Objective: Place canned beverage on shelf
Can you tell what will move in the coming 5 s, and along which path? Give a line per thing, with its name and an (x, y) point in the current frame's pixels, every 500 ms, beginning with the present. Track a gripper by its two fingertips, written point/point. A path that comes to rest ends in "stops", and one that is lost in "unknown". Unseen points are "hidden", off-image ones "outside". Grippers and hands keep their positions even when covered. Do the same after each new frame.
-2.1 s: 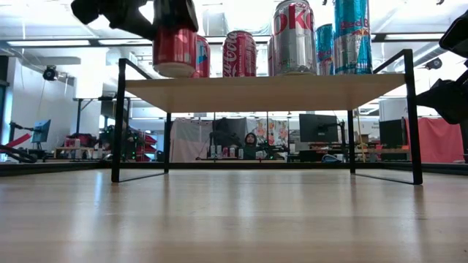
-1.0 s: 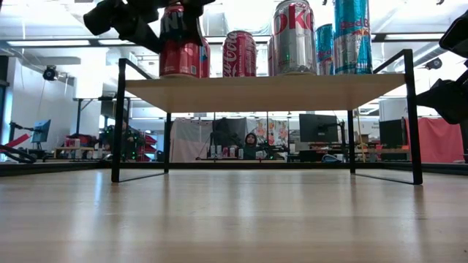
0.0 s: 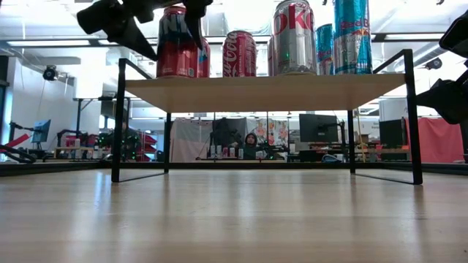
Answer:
red Coca-Cola can: hidden hidden hidden hidden hidden hidden hidden hidden hidden (42, 114) (112, 120)
robot's left gripper: (160, 56)/(202, 45) (121, 29)/(181, 13) outside outside outside outside outside outside outside outside/(80, 88) (93, 107)/(145, 97)

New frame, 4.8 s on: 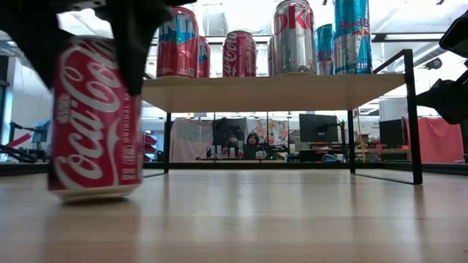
red Coca-Cola can: (97, 119) (135, 121) (150, 125) (150, 126) (150, 126) (154, 126) (176, 126) (194, 125) (209, 124) (220, 111) (235, 75)
robot's left gripper: (71, 103)/(130, 93) (120, 109)/(165, 98) (130, 111)/(173, 100) (122, 118)/(181, 107) (106, 102)/(181, 80) (137, 91)/(201, 62) (169, 114)/(234, 96) (167, 99)/(243, 80) (181, 117)/(247, 100) (190, 116)/(249, 100) (207, 74)/(266, 51)

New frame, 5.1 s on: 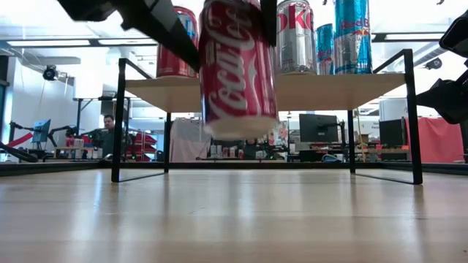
red Coca-Cola can: (238, 66) (245, 24) (249, 16) (251, 31) (250, 30) (248, 34) stops
robot's left gripper: (210, 63)/(267, 39) (217, 15)/outside outside (233, 24)/(272, 10) (232, 21)/(270, 6) (231, 32)/(268, 20) (230, 41)/(266, 31) (225, 43)/(272, 30) (222, 43)/(273, 27) (195, 38)/(259, 18) outside

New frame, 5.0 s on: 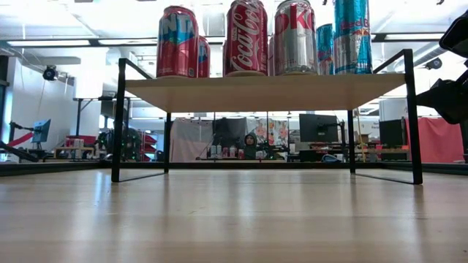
robot's left gripper: outside outside outside outside (133, 21)/outside (130, 64)/(128, 45) (129, 86)/(135, 79) (124, 78)/(138, 77) (125, 79)/(139, 79) (117, 71)/(131, 65) (112, 83)/(126, 77)

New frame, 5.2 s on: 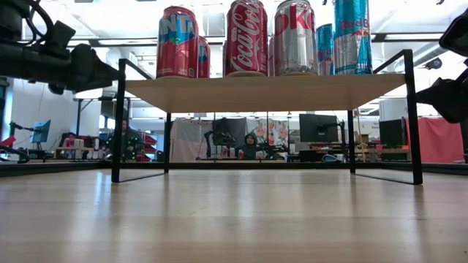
robot's right gripper: (449, 46)/(412, 94) (428, 46)/(401, 92) (428, 47)/(401, 93) (428, 47)/(401, 93) (428, 47)/(401, 93) (428, 47)/(401, 93) (421, 49)/(398, 94) (399, 59)/(386, 98) (389, 63)/(381, 100) stops

